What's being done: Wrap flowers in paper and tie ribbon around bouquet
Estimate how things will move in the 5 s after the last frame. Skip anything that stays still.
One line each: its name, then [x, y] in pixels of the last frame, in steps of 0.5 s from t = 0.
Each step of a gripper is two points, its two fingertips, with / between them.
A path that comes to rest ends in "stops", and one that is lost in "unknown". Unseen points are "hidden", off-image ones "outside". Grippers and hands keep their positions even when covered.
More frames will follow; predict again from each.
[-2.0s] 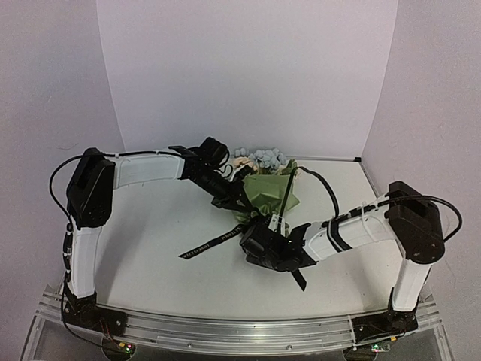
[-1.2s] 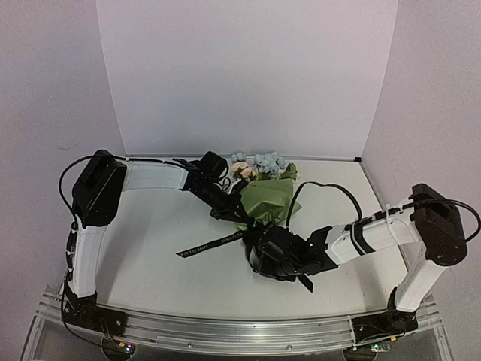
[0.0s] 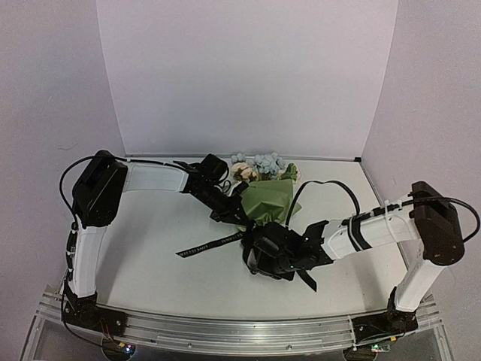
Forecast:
bouquet wrapped in green paper: [265, 205] [265, 206] [265, 207] [265, 207] [265, 207] [265, 207] [266, 206] [266, 205] [263, 206] [258, 211] [256, 212]
left gripper: [252, 223]/[250, 226] [250, 224]/[248, 226] [247, 226]/[245, 229] [242, 233]/[240, 235] [241, 232]/[239, 235] [242, 232]/[240, 235] [243, 229]/[241, 231] [246, 218]/[244, 221] [244, 217]/[242, 219] [232, 227]/[230, 230] [223, 233]/[220, 236]
right gripper: [246, 247]/[252, 243] [245, 250]/[251, 245] [243, 255]/[249, 251] [244, 260]/[250, 257] [244, 264]/[250, 261] [244, 255]/[249, 252] [254, 238]/[258, 235] [273, 225]/[275, 222] [277, 226]/[279, 222] [268, 246]/[270, 243] [275, 244]/[276, 240]

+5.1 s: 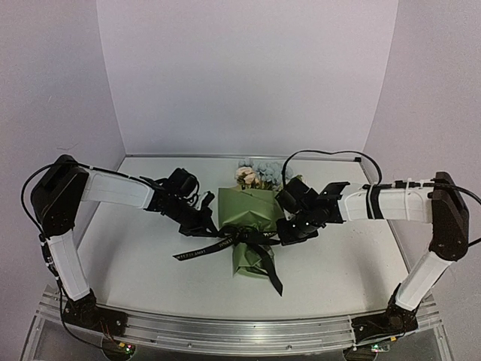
left gripper: [220, 235]/[218, 237] [214, 234]/[212, 236] [206, 233]/[204, 236] [201, 232]/[198, 234] [204, 231]/[201, 233] [204, 231]/[201, 233] [204, 231]/[201, 233] [205, 229]/[203, 232] [207, 231]/[201, 236] [214, 239]/[202, 244] [222, 240]/[211, 246]
right gripper: [278, 241]/[279, 237] [283, 236]/[284, 232] [284, 235]/[286, 232] [283, 237]/[285, 232] [290, 237]/[291, 229] [288, 254]/[289, 244] [268, 262]/[271, 254] [269, 259]/[271, 254] [275, 252]/[278, 249] [284, 255]/[286, 252] [290, 258]/[293, 255]

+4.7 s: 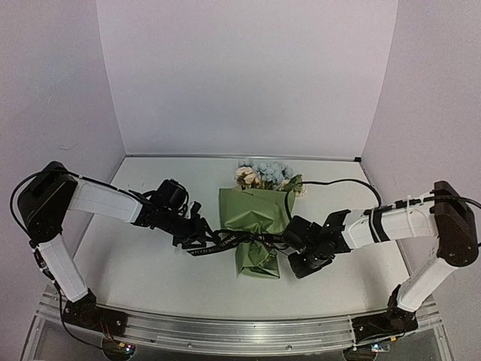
left gripper: [219, 241]/[206, 246] [224, 240]/[214, 247] [228, 240]/[222, 247] [230, 240]/[224, 246] [233, 245]/[228, 249] [234, 247]/[230, 251] [228, 236]/[225, 240] [224, 230]/[220, 234] [224, 232]/[219, 236] stops
right gripper: [288, 257]/[290, 254] [292, 259]/[294, 256] [295, 261]/[298, 258] [295, 261]/[298, 258] [295, 261]/[298, 258] [295, 261]/[298, 258] [297, 260]/[299, 257] [301, 261]/[303, 258] [300, 260]/[303, 256] [291, 250]/[294, 243] [283, 246]/[286, 238]

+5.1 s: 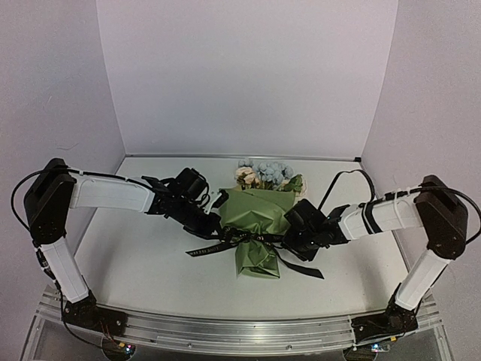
black ribbon with gold lettering: [252, 243] [252, 243] [252, 242] [253, 242] [244, 242] [239, 243] [238, 245] [236, 246] [237, 246] [247, 250] [249, 251]
left gripper: [225, 235]/[220, 239] [225, 237]/[221, 240] [214, 240]/[212, 243] [207, 238]/[204, 241] [194, 234]/[191, 237] [186, 233]/[184, 237] [184, 234]/[181, 237] [181, 236]/[179, 239] [179, 233]/[176, 236] [181, 206]/[162, 217] [181, 168]/[160, 180]
right gripper: [282, 246]/[284, 238] [282, 245]/[284, 240] [290, 243]/[292, 238] [287, 244]/[289, 240] [286, 241]/[287, 237] [289, 244]/[291, 238] [293, 248]/[295, 241] [294, 250]/[296, 242] [299, 248]/[301, 242] [314, 249]/[308, 241] [330, 226]/[322, 212]

